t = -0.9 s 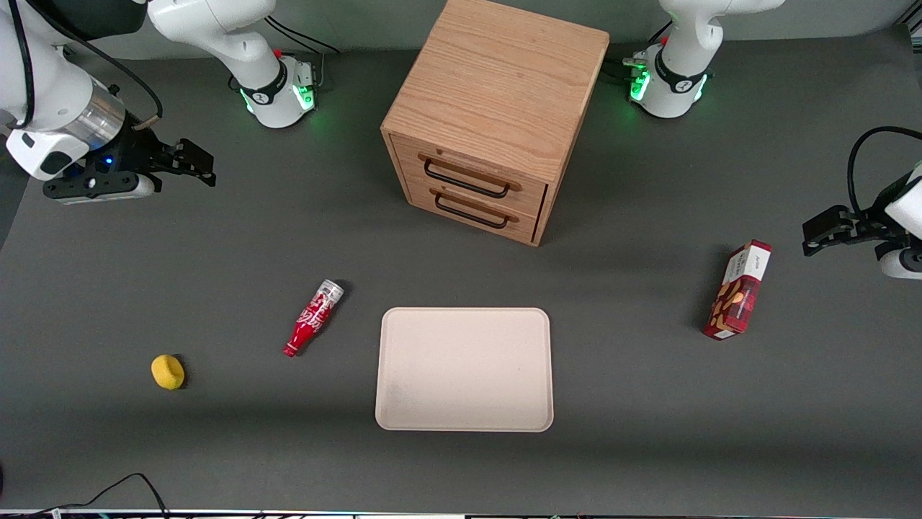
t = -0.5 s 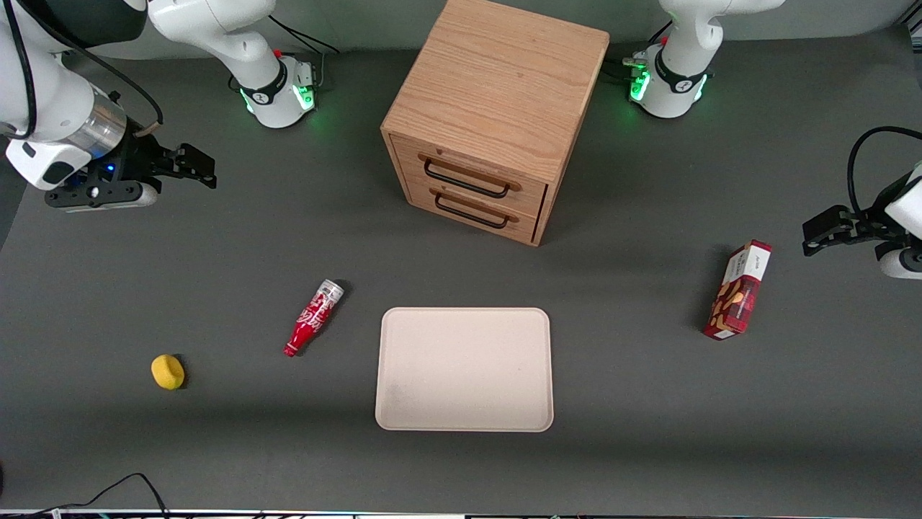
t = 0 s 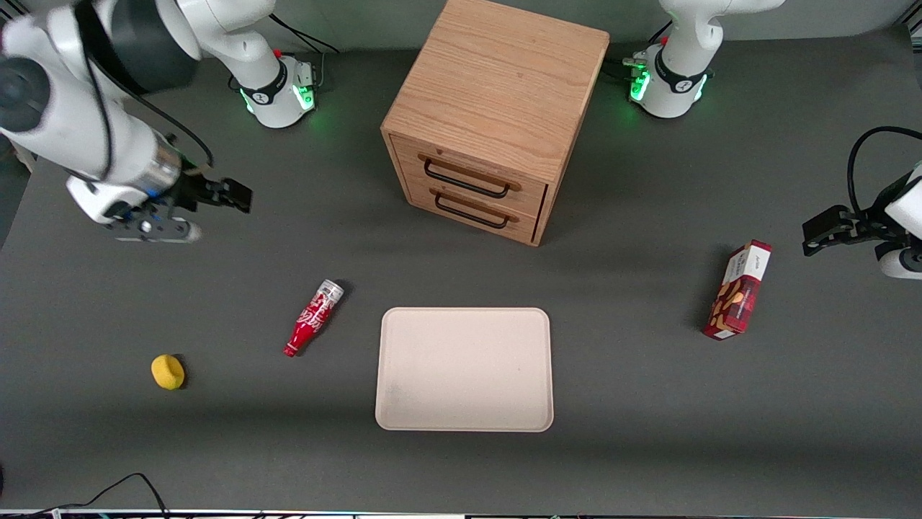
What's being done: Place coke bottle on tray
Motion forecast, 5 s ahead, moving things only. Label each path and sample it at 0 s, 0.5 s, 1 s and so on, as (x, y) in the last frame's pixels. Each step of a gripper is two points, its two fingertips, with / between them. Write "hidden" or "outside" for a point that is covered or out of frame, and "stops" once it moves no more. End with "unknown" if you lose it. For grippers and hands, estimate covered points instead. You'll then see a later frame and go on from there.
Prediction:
red coke bottle: (314, 317) (314, 317) (314, 317) (314, 317) (306, 313) (293, 307) (257, 274) (297, 296) (361, 337) (400, 364) (397, 369)
gripper: (198, 207)/(247, 208) (269, 264)/(309, 273) (289, 293)/(322, 308) (298, 303)/(330, 318) (307, 310)/(329, 322) (299, 309)/(318, 319) (244, 255)/(269, 266) (273, 282)/(299, 291) (365, 344)/(389, 348) (389, 359)/(412, 359) (383, 366)/(406, 364)

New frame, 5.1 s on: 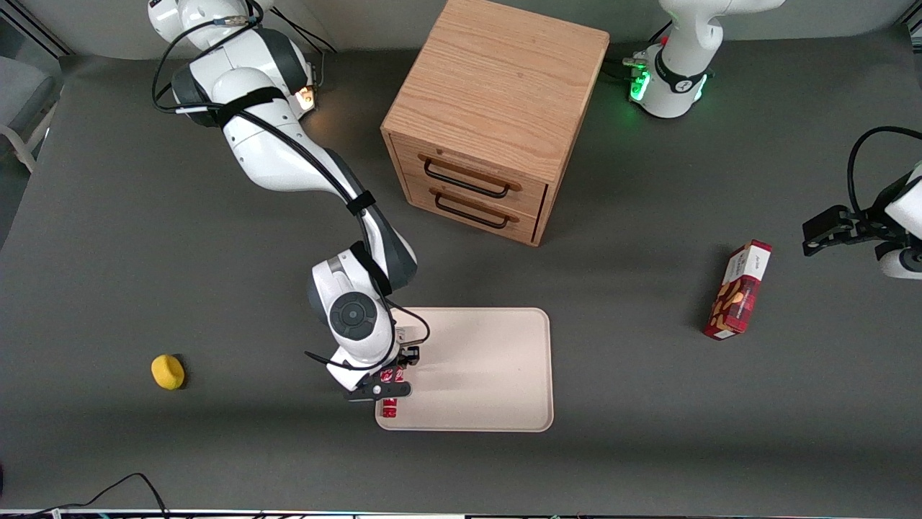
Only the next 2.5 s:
gripper: (381, 367)/(404, 365) (373, 368)/(412, 365) (373, 368)/(413, 366) (373, 369)/(413, 366) (367, 359)/(408, 357) (275, 301)/(322, 299)

